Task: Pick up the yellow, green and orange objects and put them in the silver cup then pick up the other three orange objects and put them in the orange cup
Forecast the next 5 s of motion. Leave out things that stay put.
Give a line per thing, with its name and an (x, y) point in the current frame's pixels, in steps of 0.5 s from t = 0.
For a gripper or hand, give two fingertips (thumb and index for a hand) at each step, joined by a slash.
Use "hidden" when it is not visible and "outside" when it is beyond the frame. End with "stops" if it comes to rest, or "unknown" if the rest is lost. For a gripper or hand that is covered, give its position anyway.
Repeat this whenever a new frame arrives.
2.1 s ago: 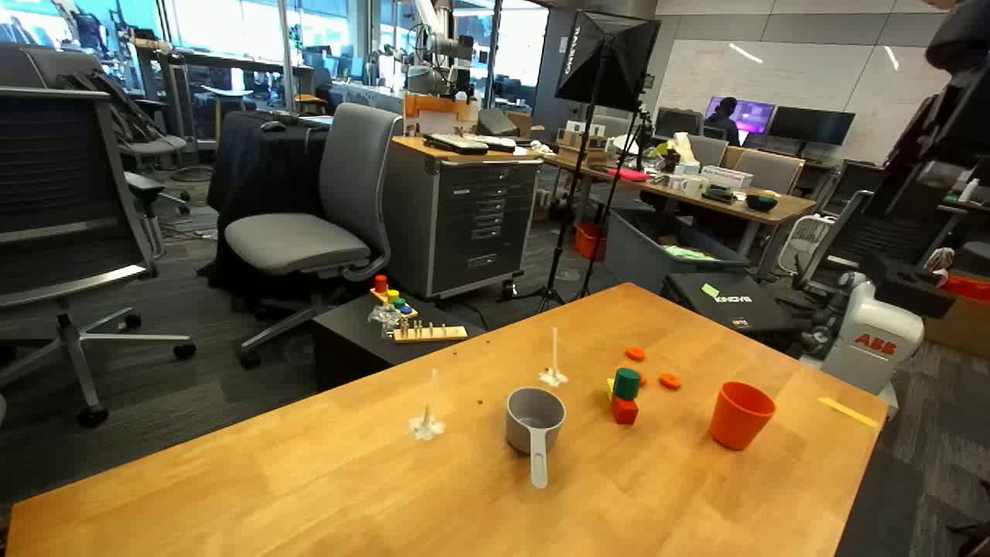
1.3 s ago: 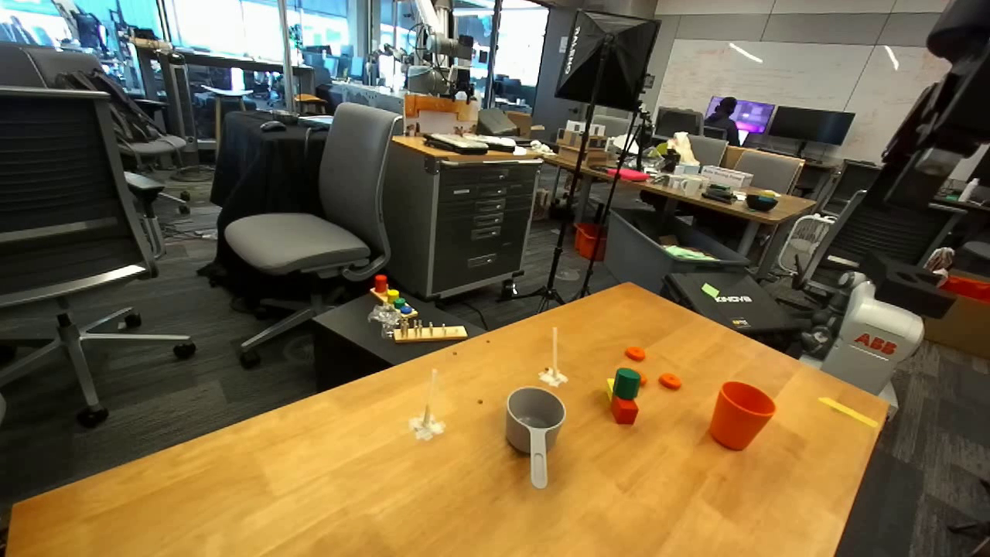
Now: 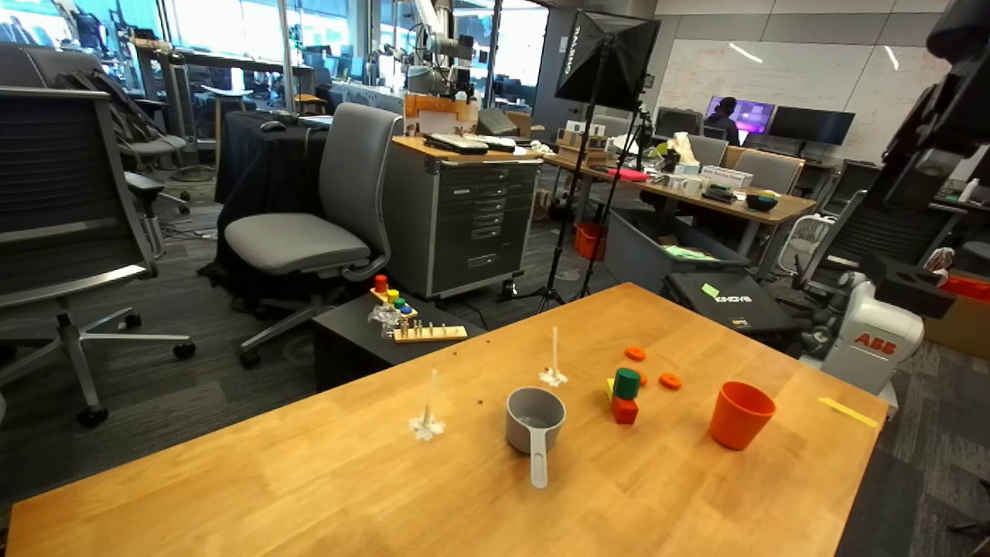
human hand holding a controller: outside (950, 407)/(920, 413) (981, 331)/(959, 336) (988, 336)/(978, 339) outside (987, 393)/(971, 398) outside outside (981, 396)/(959, 402) (982, 389)/(960, 396) (979, 373)/(957, 380)
gripper: (873, 207)/(899, 207) (812, 227)/(824, 233) (719, 263)/(708, 272) (707, 284)/(694, 295) (705, 355)/(686, 371) (677, 381)/(645, 383) (665, 386)/(630, 382) (680, 374)/(642, 372) (678, 377)/(640, 375) (646, 387)/(608, 386) (627, 386)/(609, 386)

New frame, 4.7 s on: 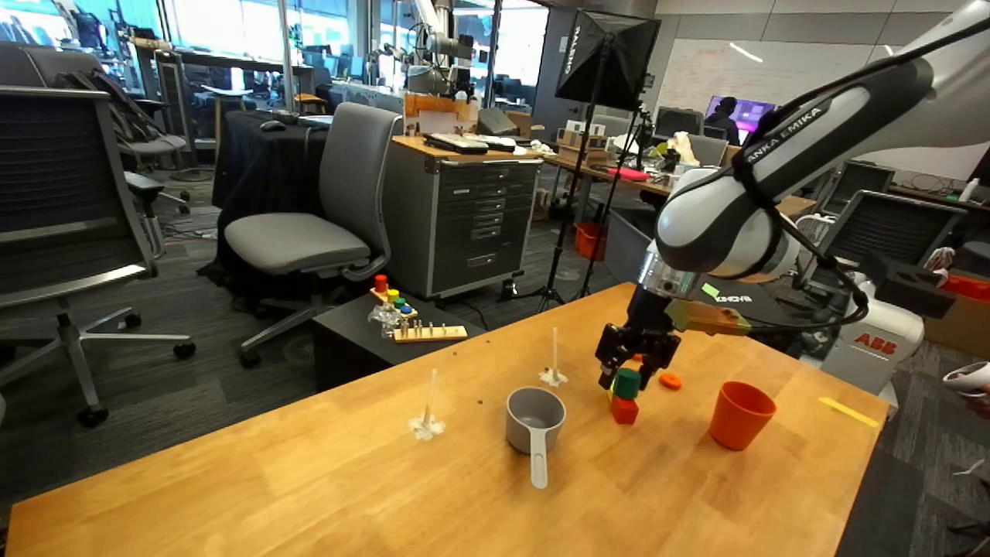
green cylinder block: (626, 384) (615, 376) (558, 379) (532, 405) (541, 412) (552, 418) stops
human hand holding a controller: (984, 387)/(964, 393) (977, 367)/(954, 374) (981, 370)/(959, 382) (981, 371)/(959, 382) (985, 357)/(968, 367) (988, 344)/(978, 353) outside outside outside outside outside
gripper: (638, 388)/(606, 388) (623, 383)/(606, 383) (568, 385)/(550, 384) (537, 410)/(518, 410) (556, 405)/(529, 405) (611, 387)/(583, 397) (648, 390)/(632, 401) (672, 379)/(668, 406) (658, 378)/(657, 408) (655, 407)/(655, 437) (656, 425)/(658, 457)

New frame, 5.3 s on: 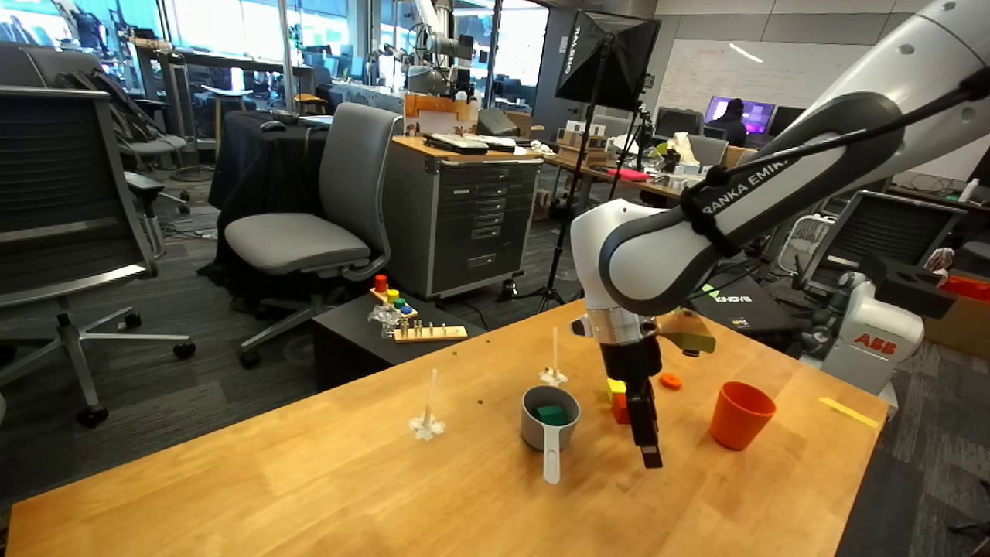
gripper: (652, 432)/(655, 465) (640, 415)/(643, 448) (636, 406)/(638, 438) (643, 381)/(647, 411) (670, 298)/(675, 326) (675, 286)/(676, 313) (664, 305)/(666, 335) (660, 329)/(664, 361) (654, 353)/(659, 387) (637, 362)/(641, 396) (631, 364)/(634, 399)

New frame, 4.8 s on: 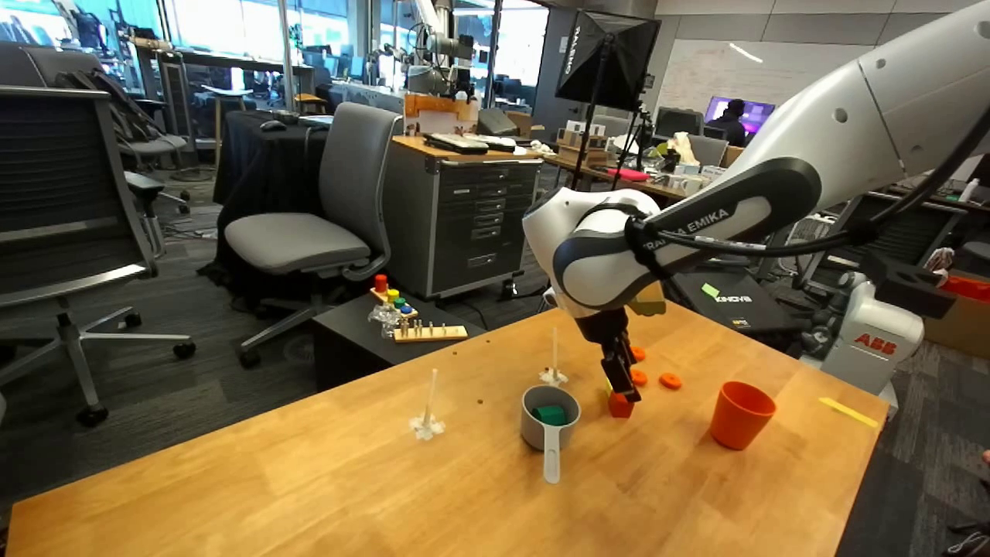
red-orange cube: (620, 404) (620, 404) (619, 402) (618, 402) (617, 402) (618, 402) (602, 381) (576, 350) (564, 371) (556, 405) (554, 416)
gripper: (632, 364)/(636, 398) (628, 365)/(633, 399) (623, 366)/(631, 399) (622, 372)/(632, 403) (621, 377)/(632, 407) (624, 381)/(632, 404) (615, 359)/(621, 381) (586, 320)/(591, 340) (559, 349)/(566, 371) (560, 375)/(567, 398) (564, 364)/(572, 391)

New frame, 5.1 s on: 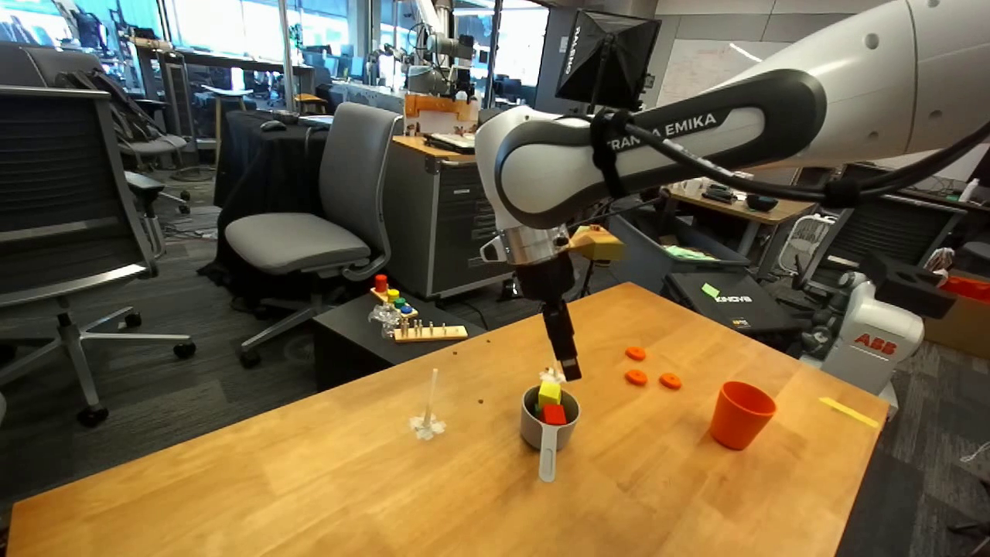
gripper: (569, 349)/(575, 377) (621, 267)/(619, 293) (638, 266)/(634, 291) (652, 298)/(648, 323) (670, 321)/(662, 341) (654, 319)/(638, 339) (650, 314)/(630, 334) (661, 325)/(641, 344) (663, 339)/(644, 359) stops

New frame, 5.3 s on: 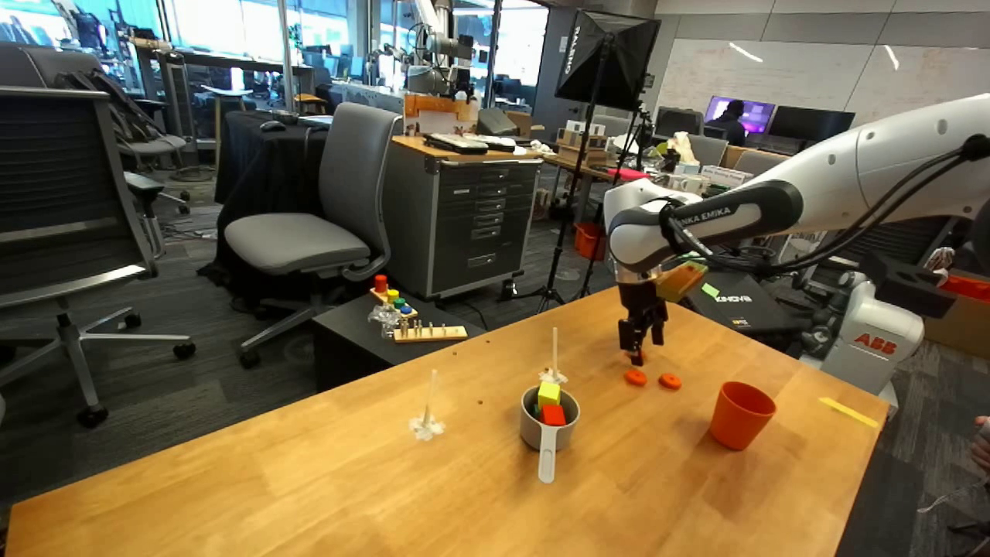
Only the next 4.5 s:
human hand holding a controller: (981, 421)/(976, 438) (976, 420)/(972, 439) (972, 417)/(968, 438) (964, 403)/(956, 424) (943, 402)/(931, 422) (927, 413)/(915, 433) (906, 415)/(892, 436) (896, 420)/(882, 439) (905, 427)/(892, 444) (934, 422)/(924, 441)
gripper: (660, 345)/(641, 365) (653, 349)/(641, 361) (648, 355)/(646, 357) (653, 347)/(642, 358) (655, 320)/(635, 339) (654, 325)/(634, 343) (650, 333)/(630, 351) (649, 332)/(629, 351) (650, 341)/(637, 352) (660, 343)/(642, 359)

